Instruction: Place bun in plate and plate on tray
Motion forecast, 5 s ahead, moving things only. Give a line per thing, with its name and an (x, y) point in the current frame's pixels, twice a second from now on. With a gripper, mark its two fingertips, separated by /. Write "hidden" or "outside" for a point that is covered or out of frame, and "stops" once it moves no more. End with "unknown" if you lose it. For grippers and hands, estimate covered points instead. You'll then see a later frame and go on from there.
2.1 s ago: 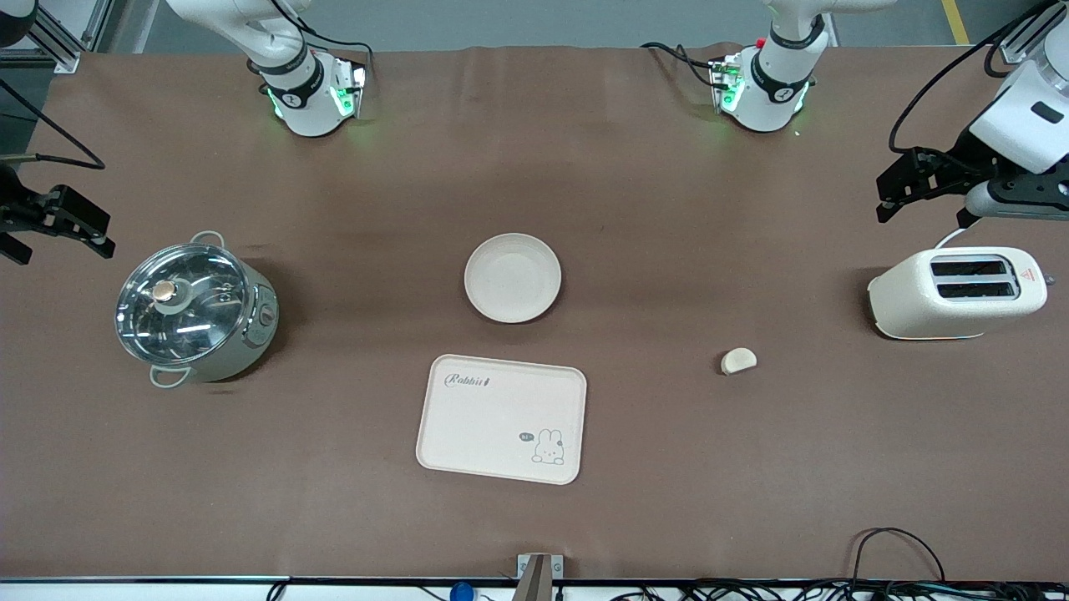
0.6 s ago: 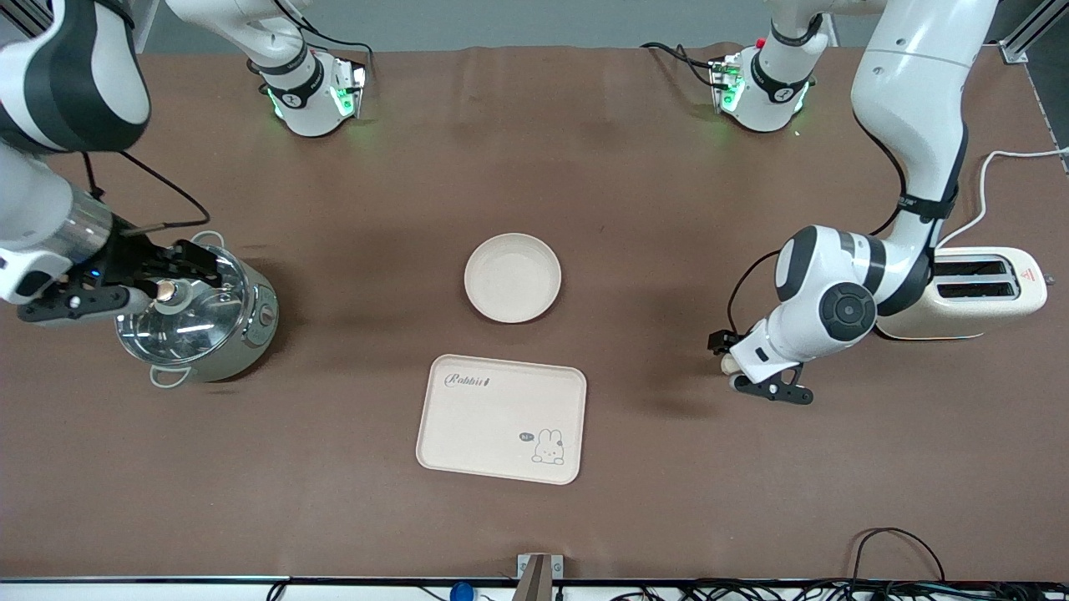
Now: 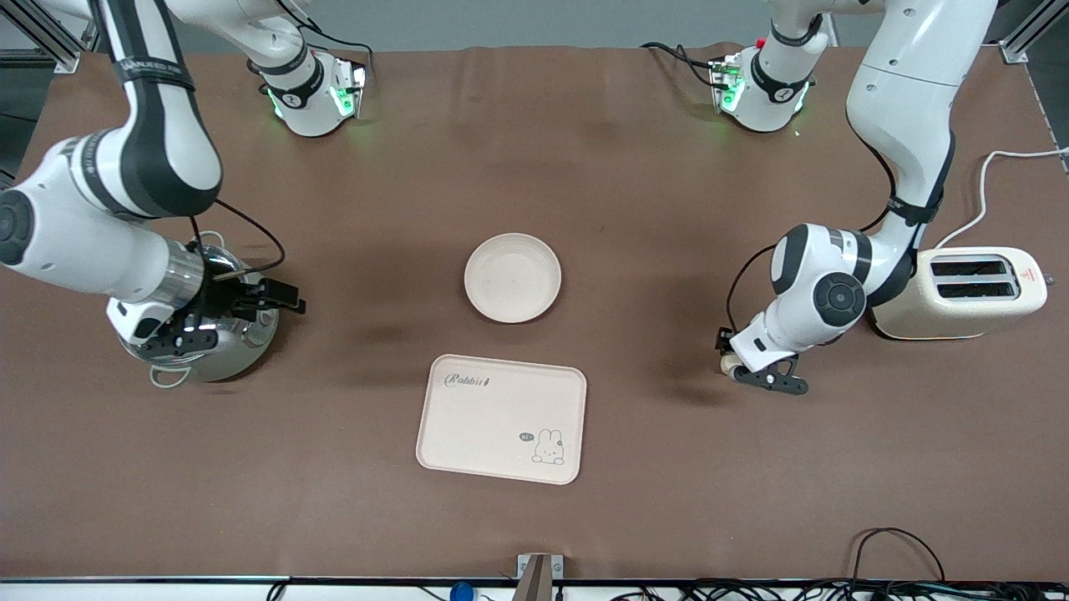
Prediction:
small white bun: (738, 361) (737, 361) (649, 331) (546, 304) (512, 299) (510, 296) (509, 296) (502, 308) (493, 324) (493, 359) (493, 393)
round cream plate: (513, 277) (513, 277) (513, 277) (513, 277) (513, 277) (513, 277) (513, 277) (506, 290) (496, 307) (498, 342) (499, 377)
robot's left gripper: (723, 351)/(751, 358) (734, 355)/(739, 356) (663, 332)/(668, 332) (525, 294)/(529, 292) (498, 300)/(520, 291) (539, 328)/(581, 317) (710, 374)/(763, 374) (800, 330)/(866, 332) (862, 241)/(937, 240) (863, 233)/(934, 234) (888, 238)/(960, 241)
robot's right gripper: (257, 316)/(302, 308) (318, 305)/(359, 301) (381, 292)/(420, 292) (411, 293)/(447, 296) (439, 288)/(472, 291) (458, 279)/(483, 279) (466, 277)/(481, 276) (468, 281)/(470, 281) (450, 302)/(452, 302) (458, 354)/(460, 355) (450, 401)/(452, 401)

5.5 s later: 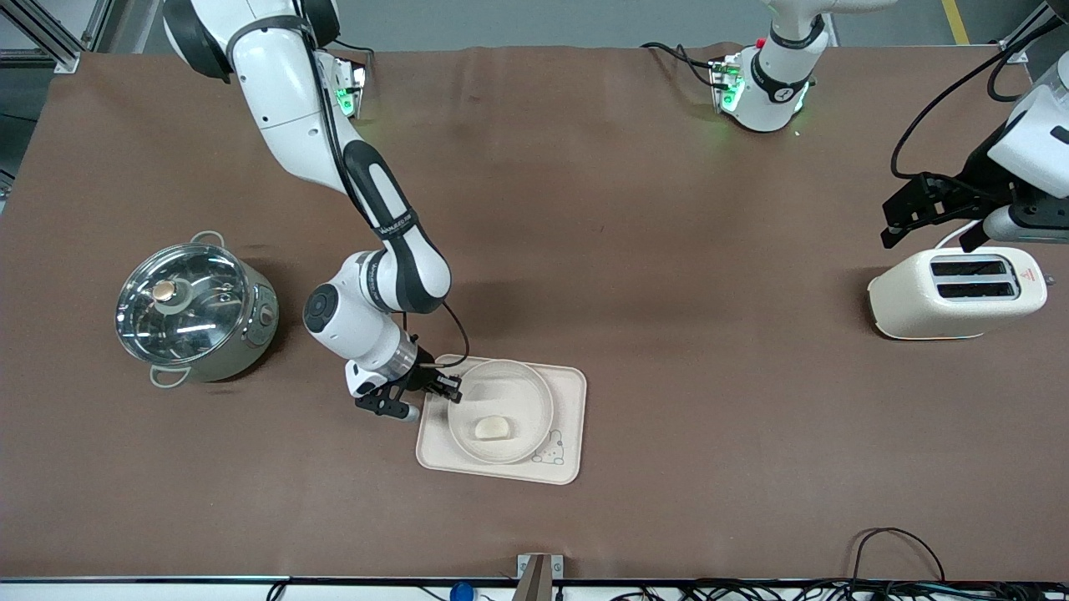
robot's right gripper: (456, 399)/(458, 399) (454, 400)/(456, 400) (453, 400)/(455, 401) (452, 404)/(454, 404) (444, 404)/(461, 410) (434, 403)/(466, 414) (404, 370)/(435, 378) (310, 348)/(352, 350) (204, 314)/(261, 313) (62, 223)/(129, 222) (53, 207)/(121, 206)

